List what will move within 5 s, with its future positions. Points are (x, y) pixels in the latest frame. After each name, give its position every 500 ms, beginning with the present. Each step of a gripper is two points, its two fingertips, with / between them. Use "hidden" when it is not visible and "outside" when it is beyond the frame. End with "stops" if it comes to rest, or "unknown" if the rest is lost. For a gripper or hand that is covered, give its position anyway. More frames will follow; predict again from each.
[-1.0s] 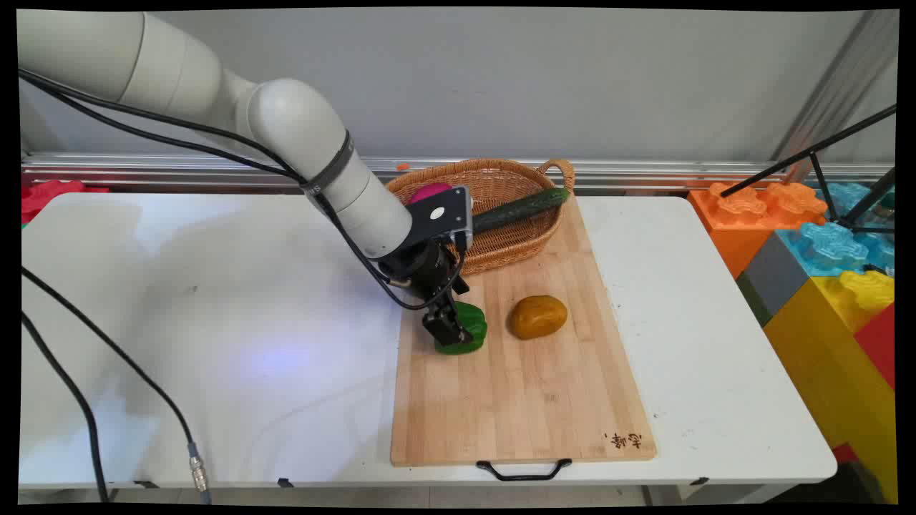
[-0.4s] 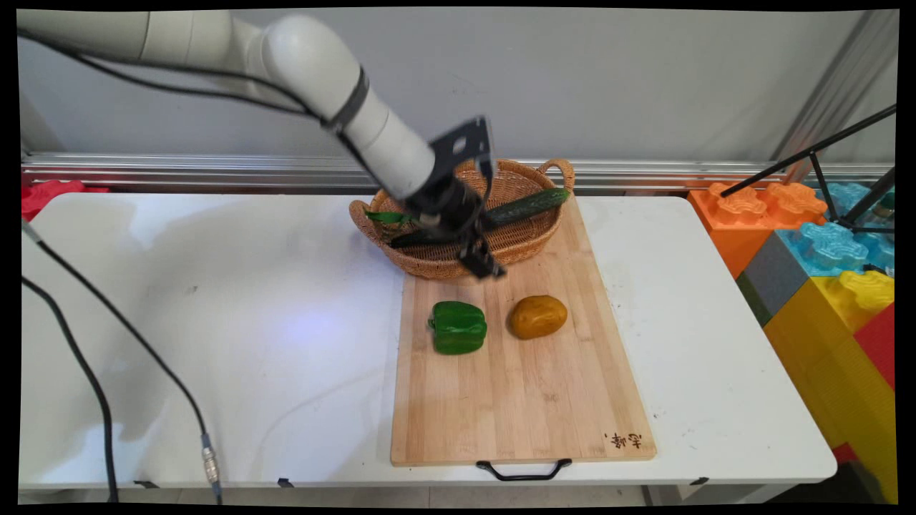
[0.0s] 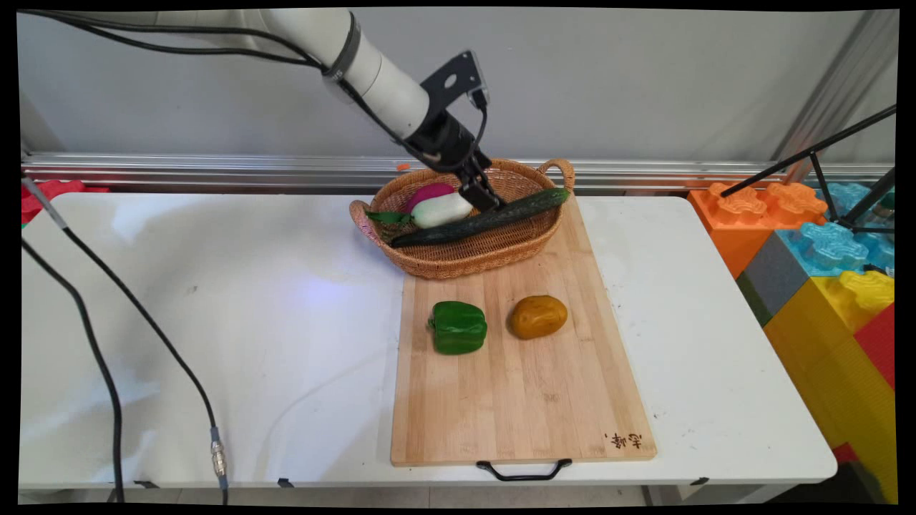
dark green cucumber: (485, 220) (485, 220) (485, 220) (487, 218) (488, 215) (492, 214) (525, 222) (558, 230) (576, 254) (552, 320) (538, 360)
black robot gripper: (498, 212)/(485, 167) (490, 208)/(478, 170) (498, 220)/(484, 186) (501, 219)/(490, 191) (505, 217)/(496, 196) (510, 217)/(504, 201) (543, 226)/(537, 210) (576, 236)/(570, 218) (593, 262)/(588, 243) (570, 332)/(565, 310) (555, 373)/(551, 351)

